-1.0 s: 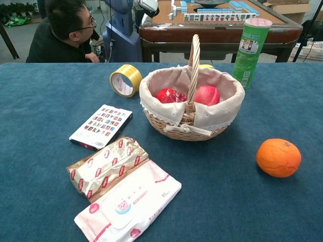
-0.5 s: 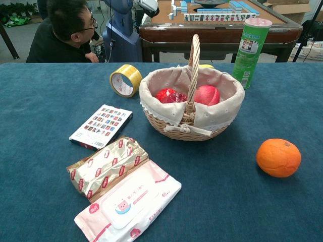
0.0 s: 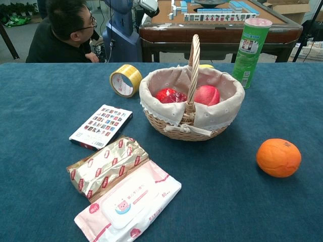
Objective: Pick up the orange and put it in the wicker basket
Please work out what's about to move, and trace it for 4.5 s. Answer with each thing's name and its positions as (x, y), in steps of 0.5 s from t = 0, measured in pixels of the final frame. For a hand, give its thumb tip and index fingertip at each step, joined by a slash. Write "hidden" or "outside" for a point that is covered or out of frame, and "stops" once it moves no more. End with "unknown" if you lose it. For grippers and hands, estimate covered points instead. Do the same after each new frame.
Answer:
orange: (279, 158) (279, 158) (279, 158) (281, 154) (293, 130) (278, 73) (246, 75) (214, 98) (219, 98) (219, 98)
right robot hand: outside (320, 162)/(277, 97) (300, 172)/(261, 124) (293, 172)/(261, 136) (302, 148)/(272, 112) (284, 90)/(259, 60) (252, 91)/(231, 60) (250, 86)/(225, 44) (287, 79)/(262, 33) outside

